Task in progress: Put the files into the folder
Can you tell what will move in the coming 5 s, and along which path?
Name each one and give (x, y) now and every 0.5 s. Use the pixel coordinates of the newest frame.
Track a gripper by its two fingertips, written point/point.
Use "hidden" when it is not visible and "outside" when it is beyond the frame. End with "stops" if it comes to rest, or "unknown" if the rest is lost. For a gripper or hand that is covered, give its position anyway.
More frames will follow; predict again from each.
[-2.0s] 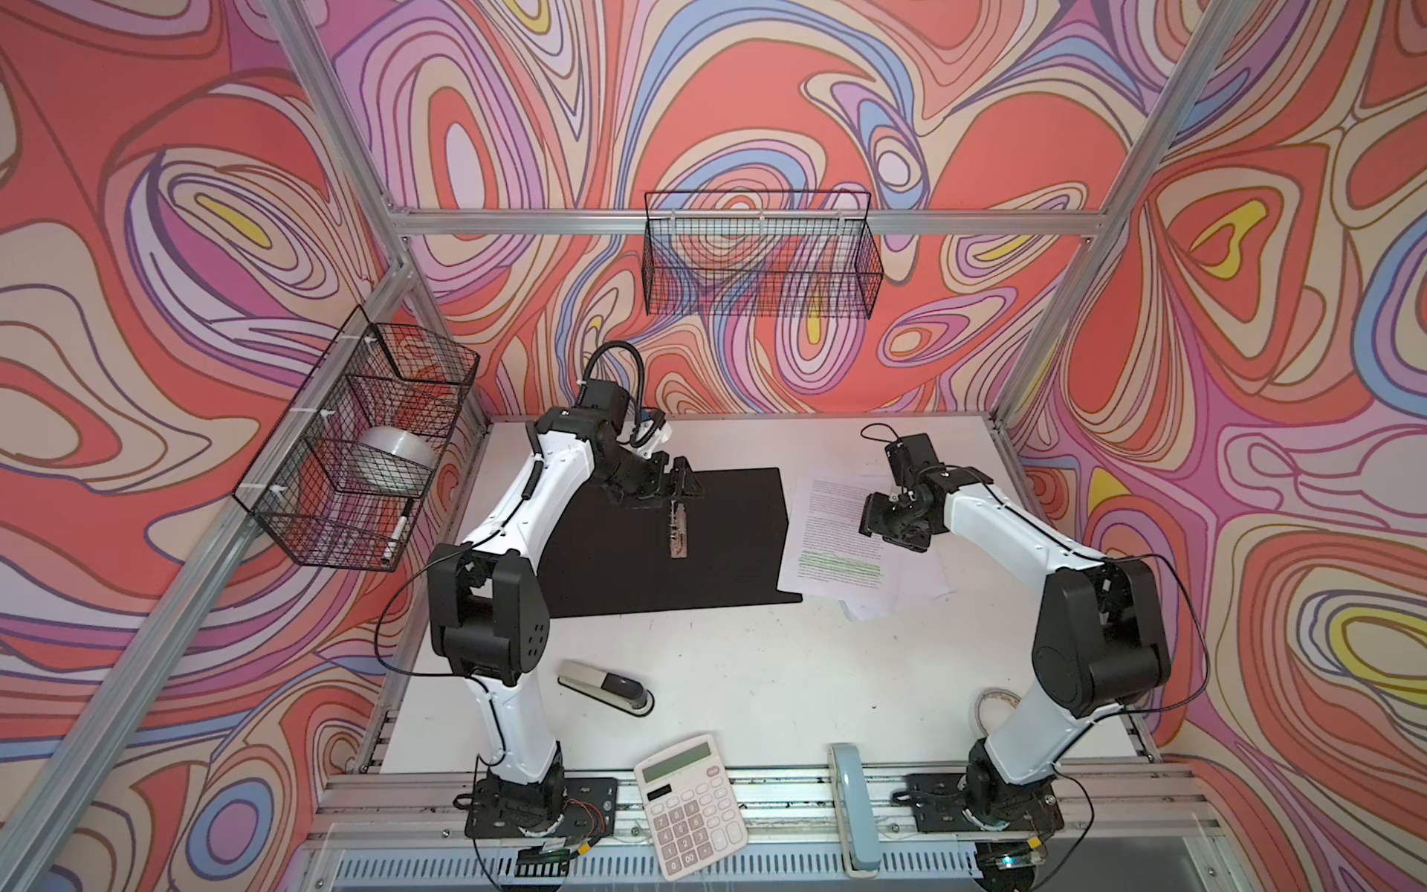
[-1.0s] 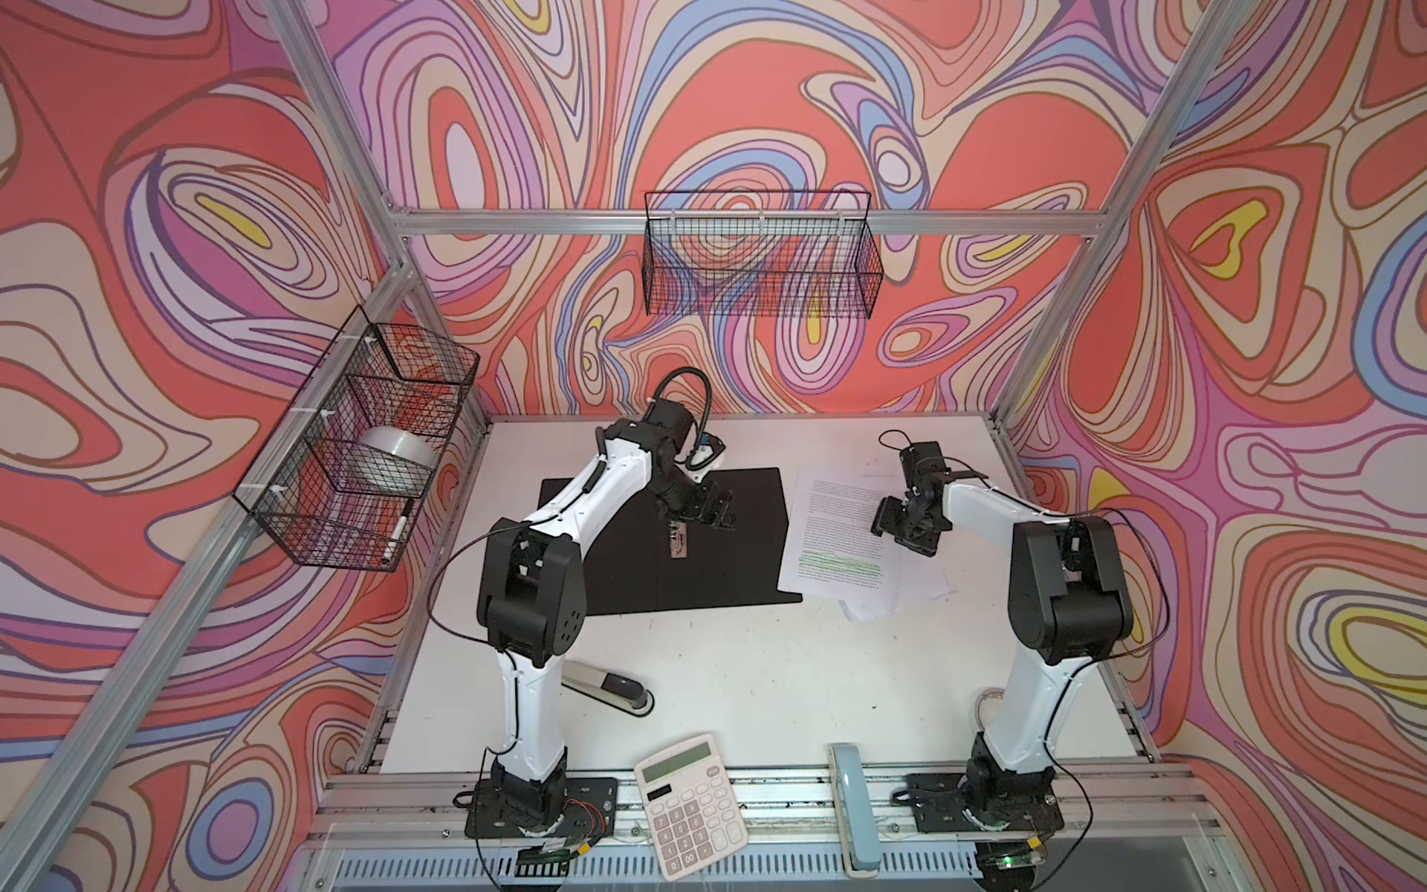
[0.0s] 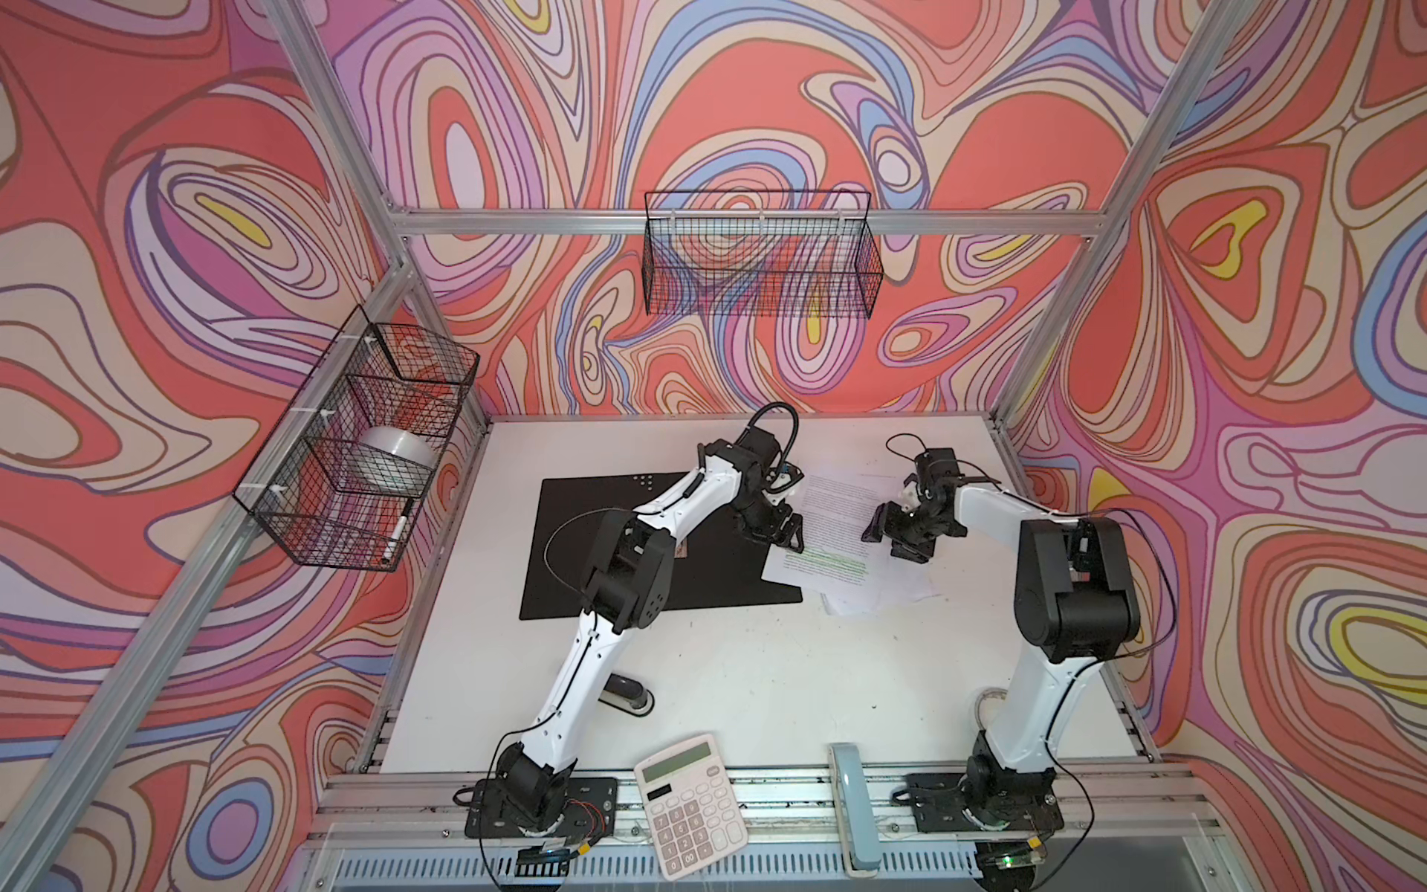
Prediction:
robot's left gripper: (769, 542)/(801, 550) (772, 543)/(803, 550) (776, 550)/(808, 555) (788, 558)/(819, 556) (782, 572)/(814, 568) (748, 572)/(789, 575) (755, 573)/(794, 574) (765, 571)/(802, 570) stops
robot's right gripper: (863, 538)/(891, 553) (853, 537)/(875, 554) (852, 520)/(869, 536) (852, 498)/(864, 515) (848, 513)/(857, 531) (862, 538)/(885, 556) (860, 556)/(885, 572) (847, 554)/(868, 570) (839, 530)/(854, 548) (836, 527)/(844, 544) (845, 523)/(846, 524)

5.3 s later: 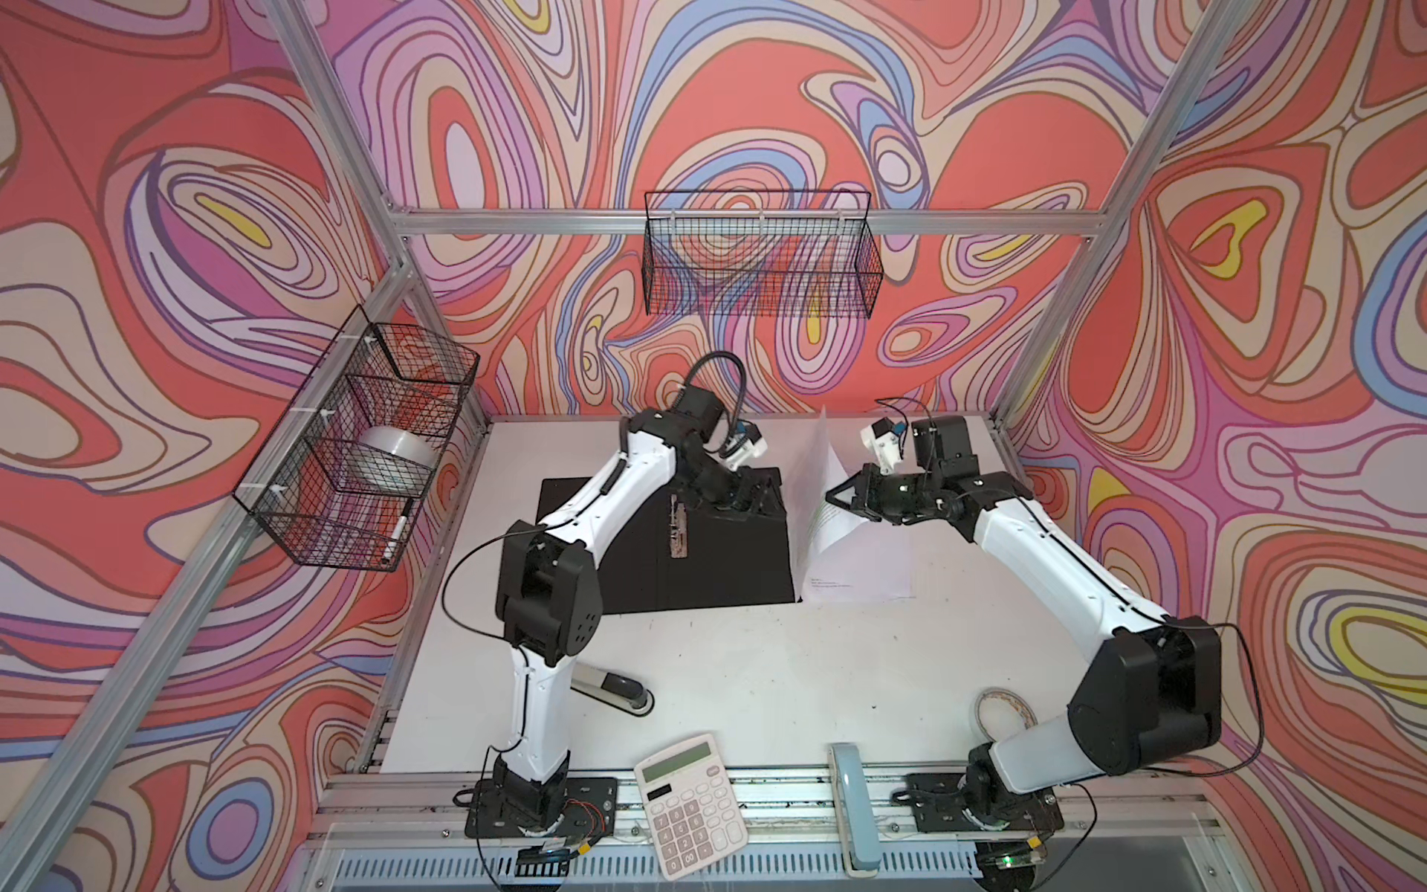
printed sheet with green highlighting: (836, 504) (792, 511) (769, 532) (756, 537) stops
robot's left gripper: (747, 518)/(783, 518) (664, 470)/(698, 461) (639, 468)/(673, 457) (635, 475)/(670, 463) (633, 484)/(668, 472) (636, 525)/(670, 508) (663, 542)/(696, 528) (679, 524)/(711, 512) (678, 550)/(713, 539) (689, 556)/(720, 541) (709, 543)/(717, 538)
robot's right gripper: (828, 497)/(828, 498) (772, 492)/(773, 491) (753, 541)/(754, 541) (728, 560)/(750, 552) (696, 569)/(728, 561) (683, 561)/(712, 557) (684, 560)/(714, 556) (689, 546)/(723, 543) (677, 548)/(718, 545) stops

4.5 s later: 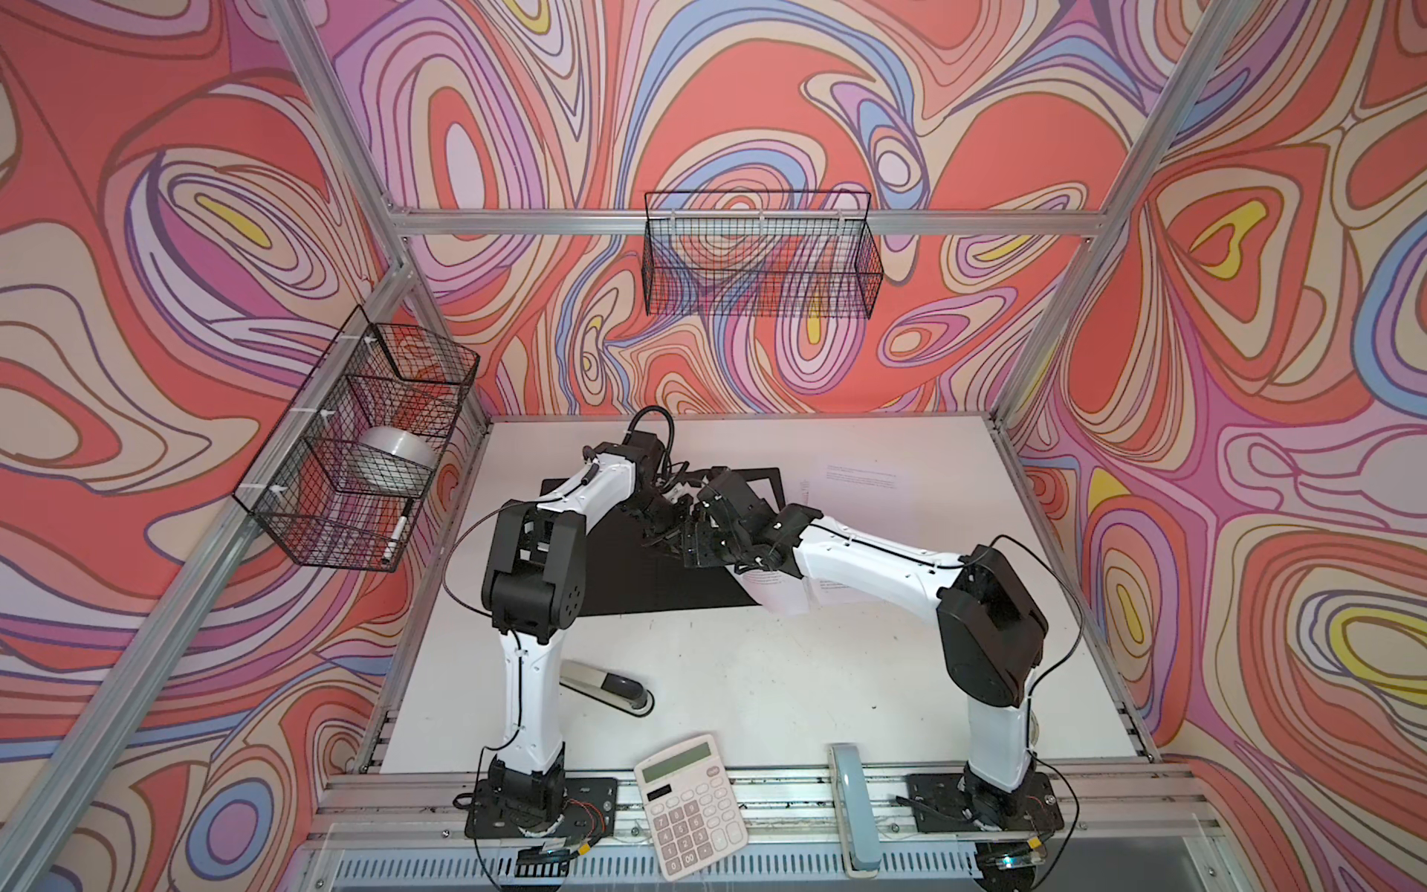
robot's left gripper: (689, 556)/(720, 541) (709, 543)/(717, 538) (717, 532)/(718, 532) (692, 540)/(725, 526) (673, 512)/(712, 504) (650, 505)/(689, 494) (654, 510)/(691, 498) (655, 513)/(692, 500) (659, 515)/(696, 500) (654, 502)/(692, 491) (671, 509)/(710, 503)
robot's right gripper: (679, 544)/(720, 542) (680, 539)/(720, 536) (691, 548)/(730, 545) (716, 570)/(747, 571) (699, 587)/(727, 585) (694, 554)/(712, 557) (686, 548)/(700, 553) (683, 533)/(696, 540) (685, 505)/(696, 516) (686, 482)/(699, 495) (700, 489)/(722, 504)

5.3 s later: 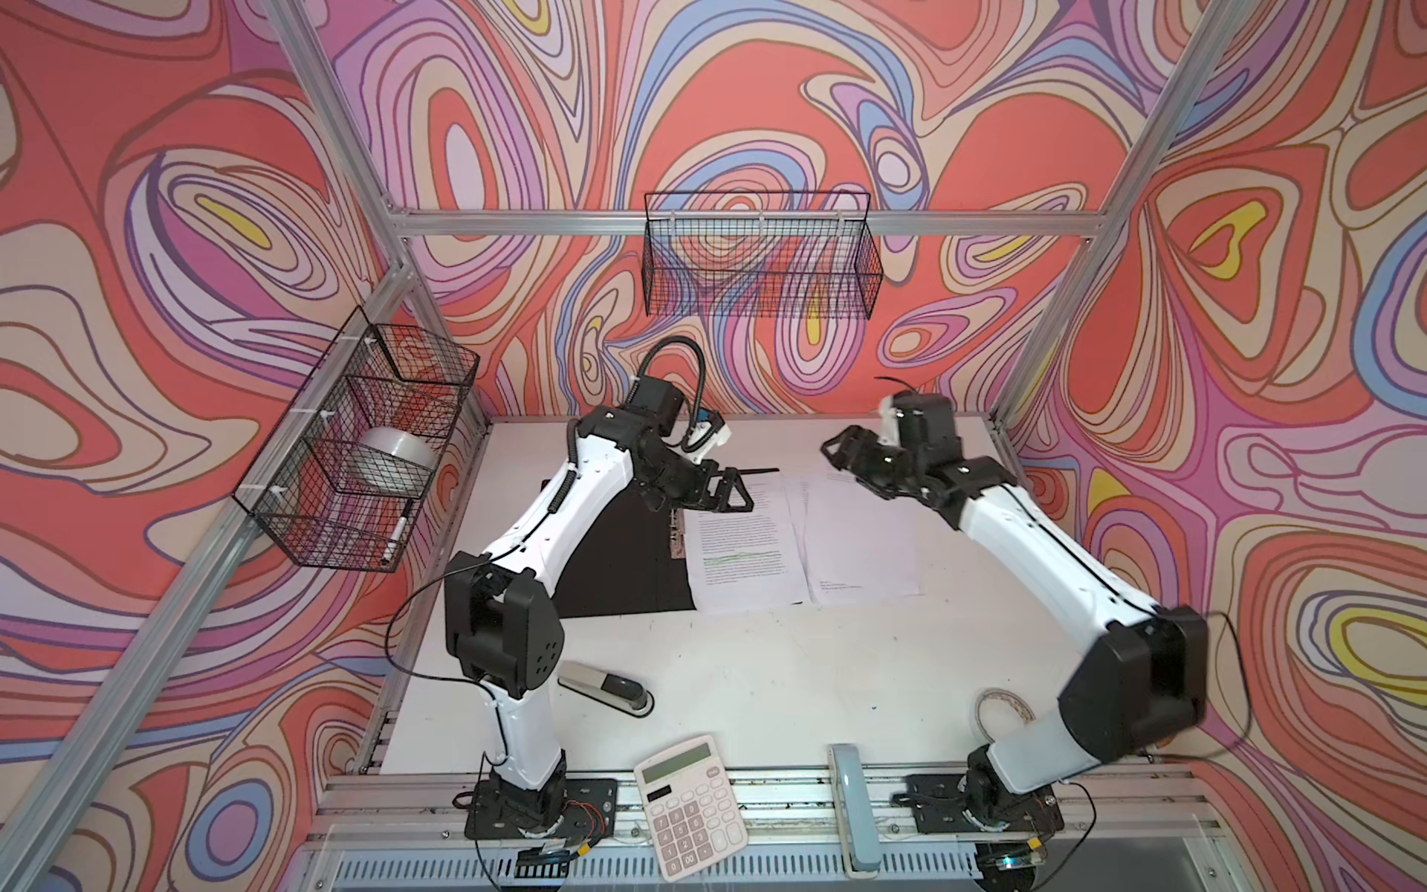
white sheet with faint print: (858, 533) (858, 533) (858, 533) (858, 533) (858, 533) (864, 530) (863, 523) (800, 518) (755, 549) (739, 552) (737, 552)
robot's left gripper: (709, 504)/(749, 507) (780, 559)/(824, 561) (777, 568)/(819, 566) (795, 568)/(825, 567) (803, 568)/(824, 567) (815, 568)/(818, 568) (822, 552)/(823, 552) (750, 521)/(751, 521) (685, 560)/(686, 560) (671, 568)/(686, 562) (644, 548)/(686, 536)
robot's right gripper: (818, 449)/(848, 468) (892, 554)/(924, 580) (900, 556)/(928, 585) (896, 561)/(922, 591) (891, 562)/(917, 591) (890, 564)/(916, 593) (893, 562)/(918, 591) (895, 550)/(920, 579) (886, 549)/(911, 577) (849, 553)/(875, 576) (782, 603)/(812, 620)

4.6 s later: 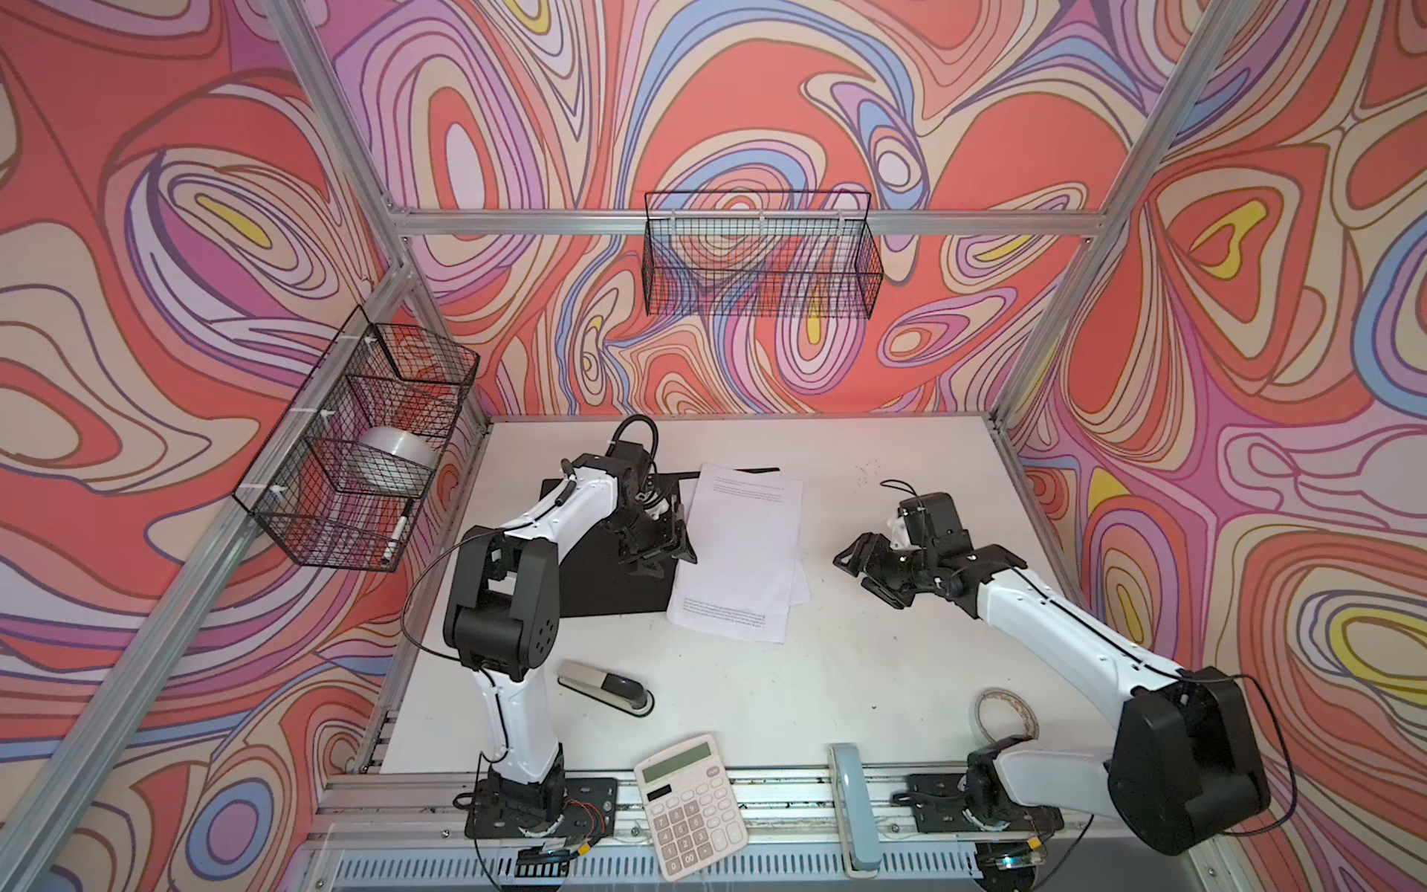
robot's left gripper: (663, 573)/(693, 561) (634, 524)/(677, 512) (602, 500)/(643, 485) (609, 515)/(648, 499) (613, 529)/(651, 513) (642, 542)/(678, 547) (671, 603)/(695, 640) (688, 592)/(704, 637) (700, 602)/(710, 647) (708, 588)/(719, 632) (710, 584)/(721, 627)
robot's right gripper: (835, 559)/(862, 581) (774, 612)/(804, 628) (741, 633)/(773, 647) (751, 622)/(784, 635) (765, 597)/(799, 608) (770, 541)/(802, 549) (778, 482)/(802, 488) (779, 435)/(798, 442) (774, 436)/(789, 443) (770, 444)/(782, 451) (768, 451)/(778, 457)

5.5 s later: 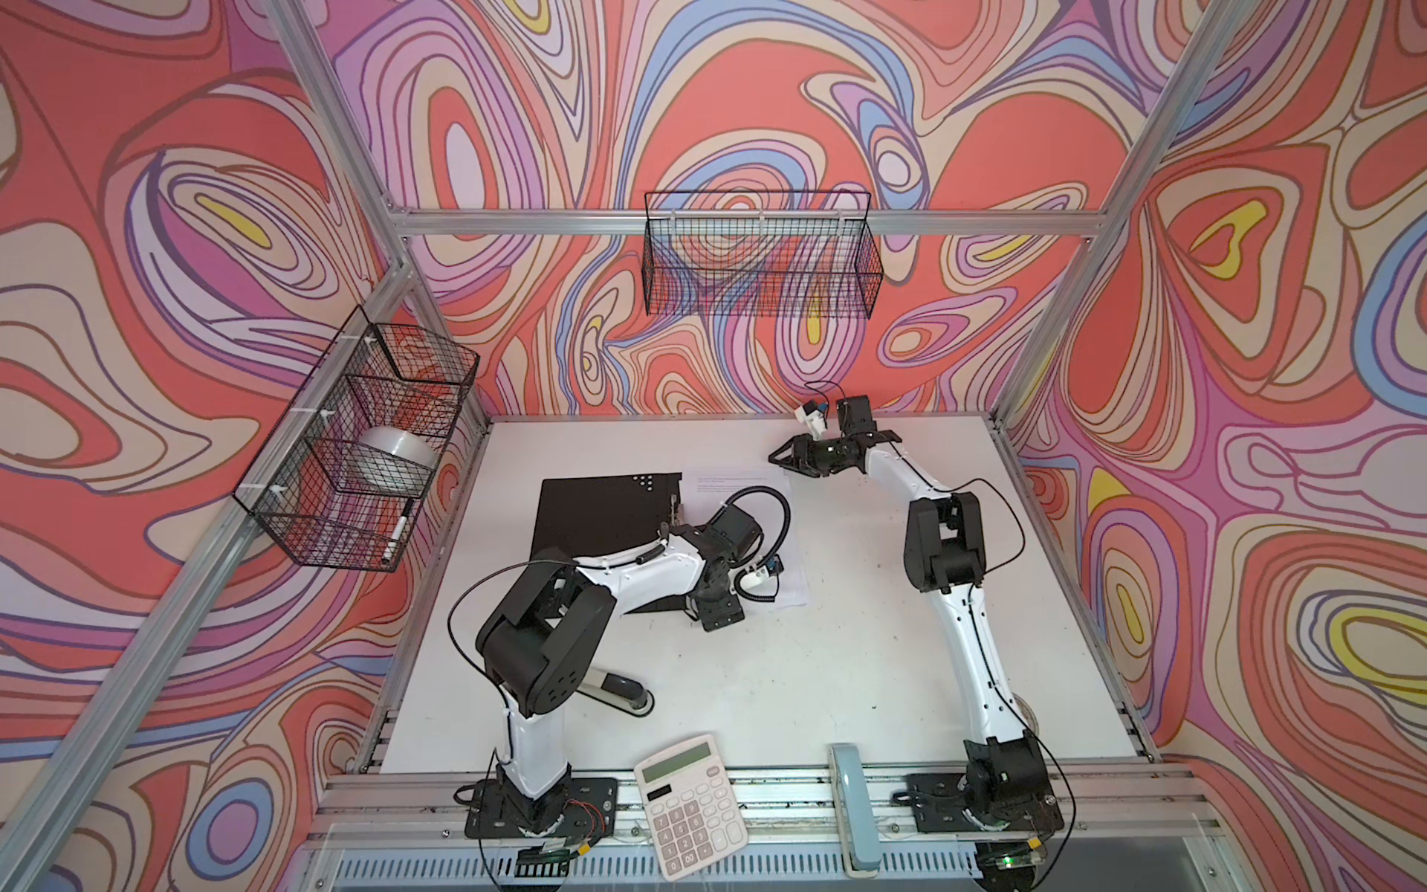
robot's left gripper: (711, 576)/(724, 618) (710, 573)/(727, 613) (667, 526)/(705, 551) (652, 549)/(687, 550) (659, 577)/(685, 575) (655, 557)/(686, 556) (665, 580)/(693, 579) (683, 589)/(691, 588) (693, 594)/(697, 594) (677, 601)/(699, 598) (671, 578)/(696, 579)
robot's right gripper: (771, 458)/(781, 463) (777, 455)/(792, 461) (791, 447)/(806, 453) (787, 542)/(809, 552) (792, 538)/(817, 550) (791, 533)/(816, 545) (791, 531)/(815, 541) (787, 519)/(810, 529) (781, 523)/(803, 533) (779, 516)/(798, 524) (784, 505)/(804, 512)

